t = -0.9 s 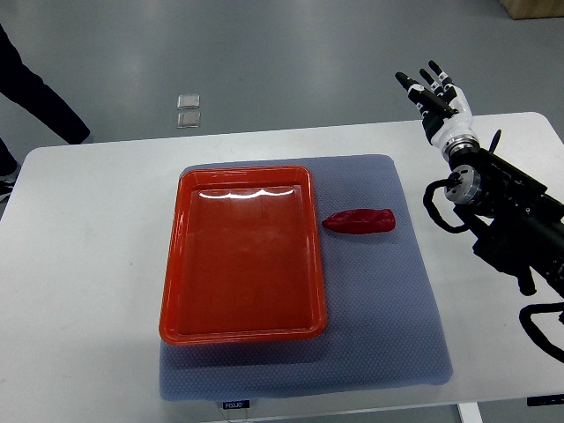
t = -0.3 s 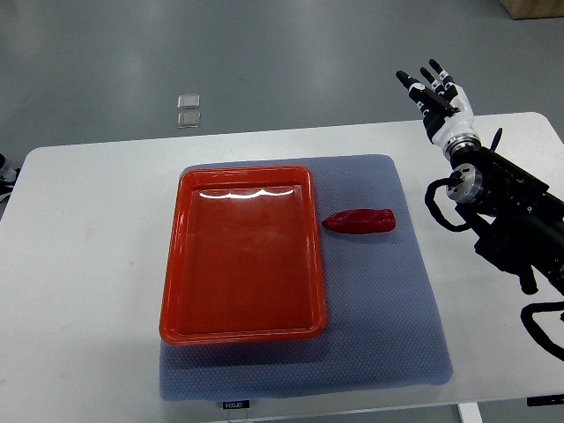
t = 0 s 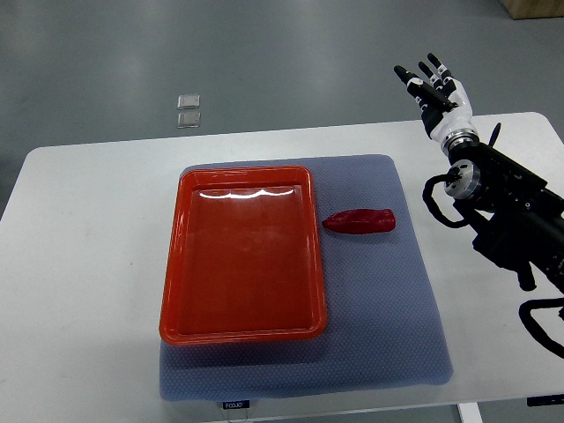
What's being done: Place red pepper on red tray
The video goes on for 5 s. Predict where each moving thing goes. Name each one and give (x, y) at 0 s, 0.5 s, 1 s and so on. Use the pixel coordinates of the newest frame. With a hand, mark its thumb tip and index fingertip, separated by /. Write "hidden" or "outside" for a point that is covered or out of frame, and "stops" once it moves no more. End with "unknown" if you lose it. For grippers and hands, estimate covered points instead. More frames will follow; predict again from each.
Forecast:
red pepper: (360, 221) (360, 221) (360, 221) (360, 221) (360, 221) (360, 221) (360, 221) (360, 221) (360, 216) (322, 196) (270, 193)
black and white robot hand: (396, 68)/(430, 55) (394, 69)/(428, 54) (367, 98)/(380, 55) (358, 137)/(346, 76) (371, 196)/(341, 148) (373, 229)/(336, 185) (367, 234)/(333, 195) (366, 232)/(336, 208) (369, 224)/(343, 206) (331, 204)/(309, 186) (280, 201)/(258, 181)

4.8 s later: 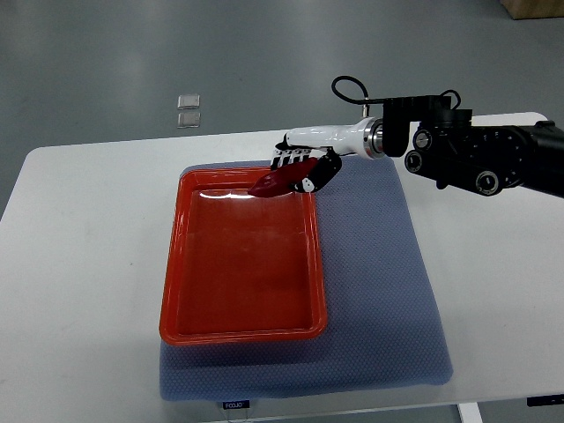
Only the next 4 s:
red pepper: (284, 179) (251, 212) (226, 243) (230, 252) stops
black and white robot hand: (293, 188)/(272, 167) (263, 220)/(240, 200) (237, 248)/(211, 229) (239, 257)/(201, 216) (257, 169)/(236, 110) (316, 73)/(335, 22) (365, 54)/(391, 33) (397, 56)/(419, 48) (410, 66)/(435, 60)

